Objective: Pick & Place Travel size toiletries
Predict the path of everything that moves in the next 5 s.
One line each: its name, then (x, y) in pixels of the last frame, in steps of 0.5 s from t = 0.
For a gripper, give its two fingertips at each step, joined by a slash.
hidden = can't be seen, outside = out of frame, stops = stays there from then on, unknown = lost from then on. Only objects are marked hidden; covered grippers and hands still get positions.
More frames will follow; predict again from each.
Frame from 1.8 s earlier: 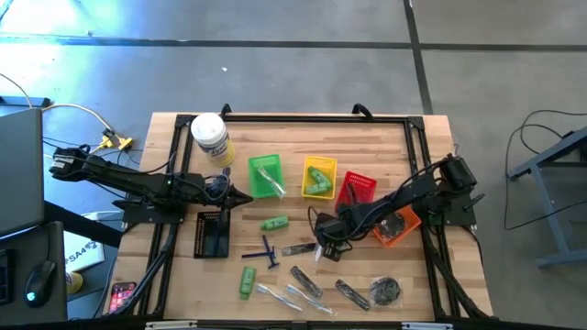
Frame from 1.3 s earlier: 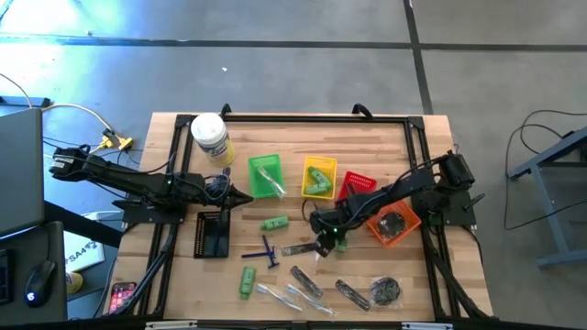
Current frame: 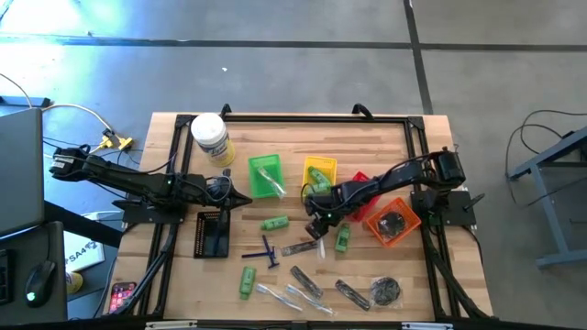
clear-wrapped toothbrush: (320, 238) (322, 241) (321, 242) (318, 242) (315, 243) (295, 209) (277, 184) (271, 178) stops
robot's left gripper: (253, 201)/(253, 201) (253, 200)/(253, 200) (253, 200)/(253, 200) (253, 200)/(253, 200) (253, 200)/(253, 200) (248, 220)/(248, 220) (243, 224)/(243, 224) (242, 224)/(242, 224) (242, 224)/(242, 224) (243, 223)/(243, 223) (244, 220)/(244, 220)
robot's right gripper: (316, 234)/(323, 228) (319, 238)/(325, 229) (317, 242)/(323, 233) (319, 245)/(323, 237) (311, 243)/(312, 242) (287, 204)/(287, 202) (269, 182)/(269, 181) (264, 176)/(265, 175) (260, 175)/(265, 167) (257, 169)/(258, 159) (312, 190)/(312, 189)

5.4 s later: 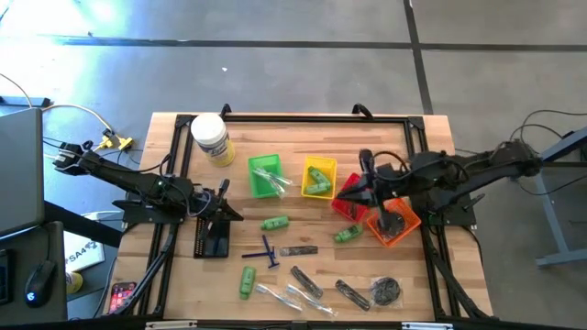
robot's left gripper: (244, 219)/(244, 220) (245, 217)/(245, 217) (245, 215)/(245, 215) (247, 207)/(247, 207) (248, 203)/(248, 203) (251, 201)/(251, 202) (260, 215)/(260, 218) (272, 231)/(267, 243) (275, 242)/(266, 250) (272, 242)/(263, 250) (270, 244)/(265, 248)
robot's right gripper: (340, 197)/(340, 197) (353, 211)/(353, 211) (357, 213)/(357, 213) (355, 207)/(355, 207) stops

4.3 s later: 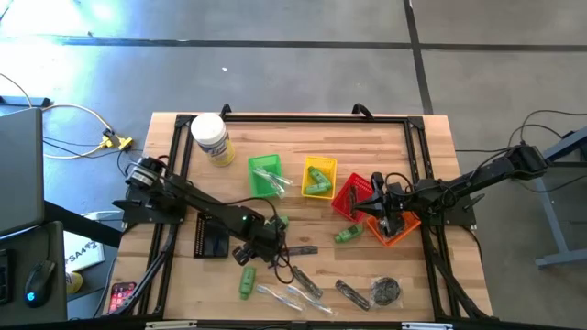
blue disposable razor: (270, 252) hidden hidden hidden (231, 236) hidden hidden hidden hidden hidden hidden
robot's left gripper: (274, 242)/(265, 250) (271, 243)/(264, 249) (268, 245)/(266, 246) (269, 240)/(267, 242) (239, 239)/(238, 241) (217, 236)/(218, 238) (203, 239)/(205, 240) (208, 234)/(209, 235) (208, 237)/(209, 238) (206, 236)/(211, 239) (217, 232)/(223, 239)

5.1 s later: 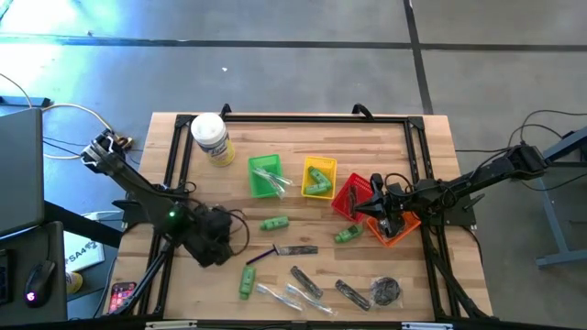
robot's left gripper: (227, 230)/(232, 239) (248, 232)/(248, 233) (264, 217)/(264, 217) stops
robot's right gripper: (355, 209)/(355, 209) (354, 209)/(354, 209) (354, 209)/(354, 209) (354, 209)/(354, 209) (346, 225)/(346, 225) (348, 281)/(348, 281) (345, 296)/(347, 281) (350, 302)/(353, 287) (351, 306)/(353, 291) (352, 310)/(354, 292) (350, 304)/(352, 286)

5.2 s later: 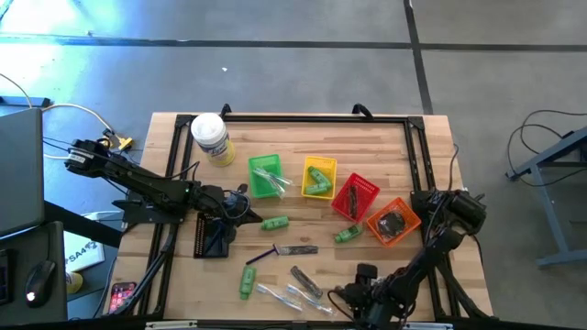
robot's left gripper: (264, 221)/(264, 221) (264, 221)/(264, 221) (264, 220)/(264, 220) (264, 220)/(264, 220) (264, 220)/(264, 220) (264, 220)/(264, 220) (286, 243)/(286, 243) (319, 266)/(319, 266) (319, 271)/(319, 271) stops
robot's right gripper: (348, 297)/(349, 280) (338, 278)/(339, 266) (331, 271)/(331, 264) (328, 268)/(329, 262) (328, 266)/(329, 264) (329, 266)/(329, 266) (333, 268)/(333, 266) (348, 291)/(348, 279) (345, 282)/(346, 266) (342, 276)/(342, 262) (340, 268)/(340, 254)

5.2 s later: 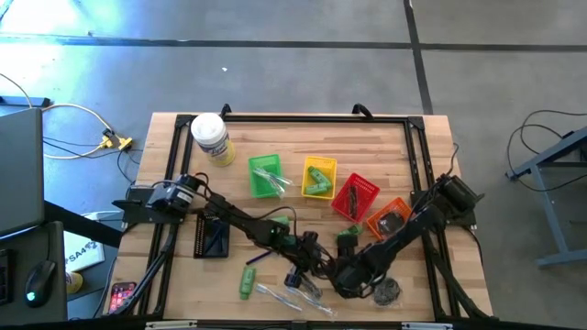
robot's right gripper: (340, 270)/(339, 256) (338, 268)/(337, 259) (338, 267)/(337, 263) (338, 264)/(338, 264) (340, 262)/(340, 262) (335, 271)/(334, 268) (334, 272)/(331, 254) (332, 267)/(329, 254) (329, 264)/(327, 248) (331, 261)/(331, 245) (332, 262)/(332, 246)

